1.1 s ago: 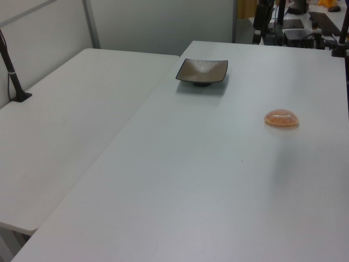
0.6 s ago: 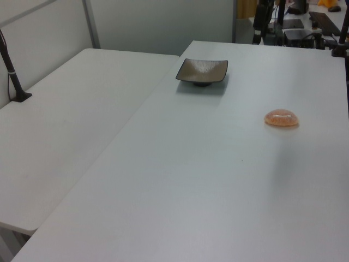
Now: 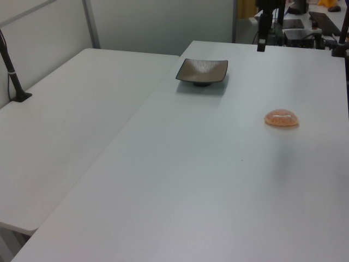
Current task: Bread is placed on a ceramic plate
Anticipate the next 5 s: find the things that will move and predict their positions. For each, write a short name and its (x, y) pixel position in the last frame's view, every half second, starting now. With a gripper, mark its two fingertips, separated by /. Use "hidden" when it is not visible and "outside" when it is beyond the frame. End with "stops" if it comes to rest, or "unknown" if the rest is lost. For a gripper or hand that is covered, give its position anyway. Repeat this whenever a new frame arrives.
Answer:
bread roll: (281, 118) (281, 118) (281, 118) (281, 118) (281, 118) (281, 118) (281, 118) (282, 117) (280, 106) (272, 74) (260, 58)
robot gripper: (261, 51)/(263, 42) (271, 60)/(269, 50) (280, 71)/(278, 59) (281, 89)/(279, 77) (285, 104)/(282, 91) (283, 116)/(281, 102) (282, 124)/(280, 110) (282, 124)/(281, 114) (280, 111)/(279, 102) (271, 80)/(271, 72) (259, 63)/(260, 57)

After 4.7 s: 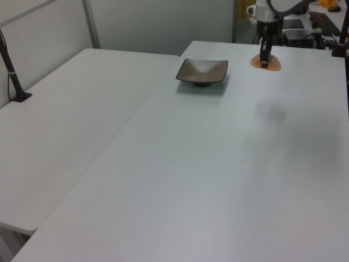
bread roll: (266, 62) (255, 55) (232, 53) (217, 57) (204, 65) (200, 70) (200, 72) stops
robot gripper: (264, 67)/(265, 60) (254, 60)/(255, 53) (232, 56)/(235, 51) (216, 61)/(220, 56) (203, 68)/(207, 63) (199, 75)/(203, 66) (197, 68)/(203, 59) (204, 50)/(209, 42) (229, 30)/(236, 23) (263, 24)/(273, 18) (271, 41)/(280, 34)

